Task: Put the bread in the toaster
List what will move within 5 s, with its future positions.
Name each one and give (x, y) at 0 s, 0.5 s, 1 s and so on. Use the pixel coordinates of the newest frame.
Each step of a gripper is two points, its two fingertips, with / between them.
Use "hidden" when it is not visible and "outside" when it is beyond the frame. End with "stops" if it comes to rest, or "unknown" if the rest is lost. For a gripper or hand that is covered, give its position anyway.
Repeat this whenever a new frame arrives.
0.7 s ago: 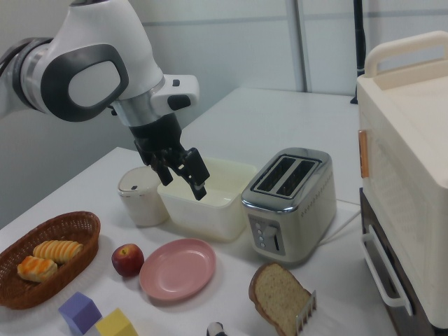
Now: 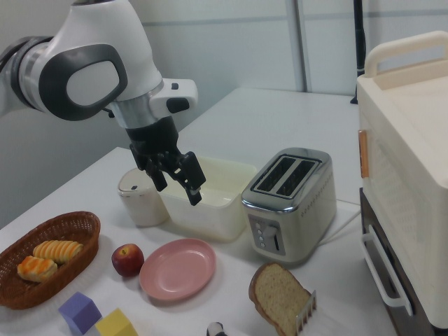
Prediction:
slice of bread: (281, 300) (281, 300) (281, 300) (281, 300) (281, 300) (281, 300) (283, 300) (285, 294) (284, 263) (283, 232) (272, 190)
gripper: (196, 203)/(165, 190) (197, 203)/(165, 190) (200, 208)/(169, 195) (236, 240)/(204, 227) (262, 282)/(230, 266) (285, 298)/(253, 284) (287, 293)/(258, 282) (276, 292)/(270, 290) (277, 284)/(272, 282) (274, 240)/(270, 239) (254, 171)/(249, 171)

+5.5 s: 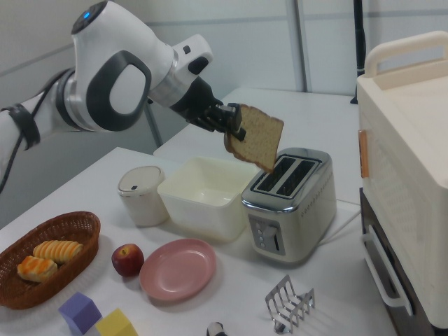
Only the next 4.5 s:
slice of bread: (254, 136) (248, 136) (244, 153) (246, 156) (251, 155) (255, 158) (261, 163) (266, 168) (270, 171) (275, 174)
gripper: (244, 136)/(240, 136) (240, 137)/(236, 137) (233, 156)/(229, 156) (237, 159)/(233, 159) (243, 155)/(239, 155) (244, 157)/(239, 157) (249, 166)/(245, 166) (257, 172)/(247, 171) (266, 173)/(236, 172) (242, 186)/(212, 183)

